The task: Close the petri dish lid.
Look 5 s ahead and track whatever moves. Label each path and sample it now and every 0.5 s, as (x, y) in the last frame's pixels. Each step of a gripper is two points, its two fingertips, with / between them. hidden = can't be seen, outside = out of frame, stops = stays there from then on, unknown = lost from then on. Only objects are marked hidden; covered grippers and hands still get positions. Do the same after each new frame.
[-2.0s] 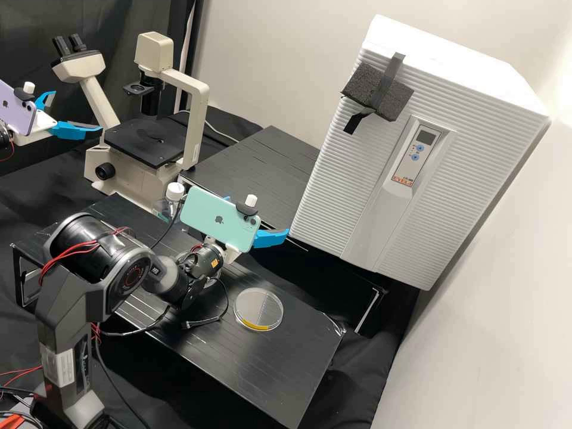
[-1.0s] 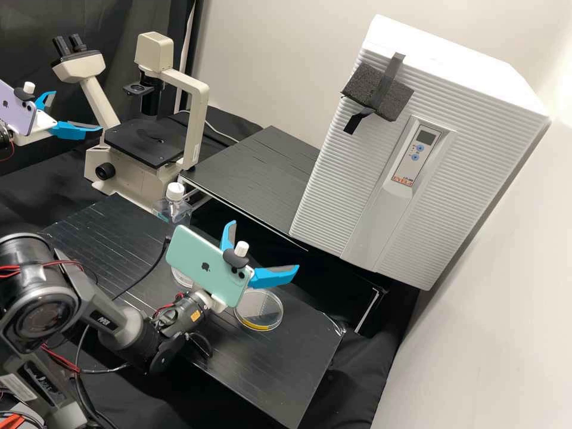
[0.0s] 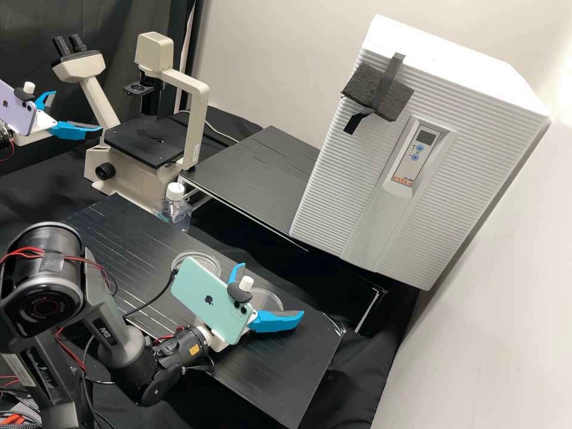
robot's right gripper: (296, 319)/(243, 272) (297, 325)/(244, 276) (295, 329)/(243, 280) (295, 329)/(242, 280) (287, 316)/(231, 270) (288, 317)/(232, 271) (294, 320)/(237, 277) (290, 313)/(249, 282) (290, 313)/(249, 282) (291, 314)/(251, 282) (291, 311)/(252, 274)

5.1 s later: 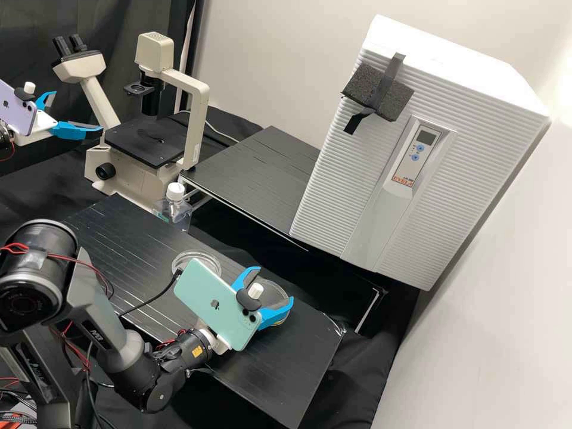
clear petri dish lid: (266, 301) (268, 306) (269, 308) (269, 308) (269, 308) (271, 309) (273, 310) (274, 309) (261, 295) (238, 272) (214, 249)
robot's right gripper: (296, 320)/(242, 269) (296, 320)/(242, 269) (298, 317)/(243, 266) (299, 330)/(247, 279) (299, 336)/(247, 286) (294, 327)/(256, 292) (294, 326)/(256, 291) (294, 327)/(257, 291) (289, 306)/(250, 268) (247, 254)/(199, 231) (239, 251)/(190, 234)

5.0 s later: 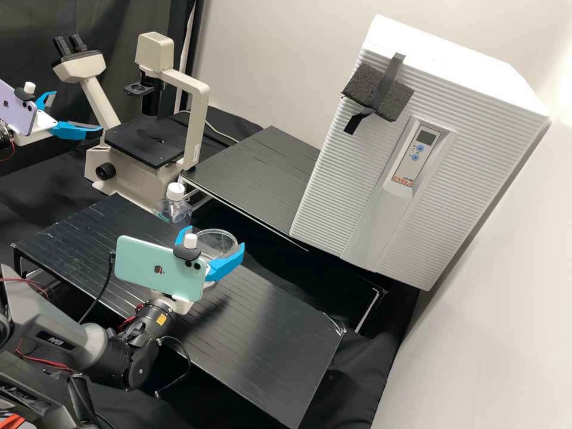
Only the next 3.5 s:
clear petri dish lid: (214, 249) (208, 253) (207, 256) (206, 259) (203, 258) (201, 260) (200, 263) (199, 266)
robot's right gripper: (239, 251)/(190, 234) (232, 253)/(182, 240) (232, 256)/(182, 245) (231, 260)/(181, 249) (227, 256)/(177, 246) (221, 254)/(170, 245) (223, 263)/(173, 252) (233, 271)/(164, 254)

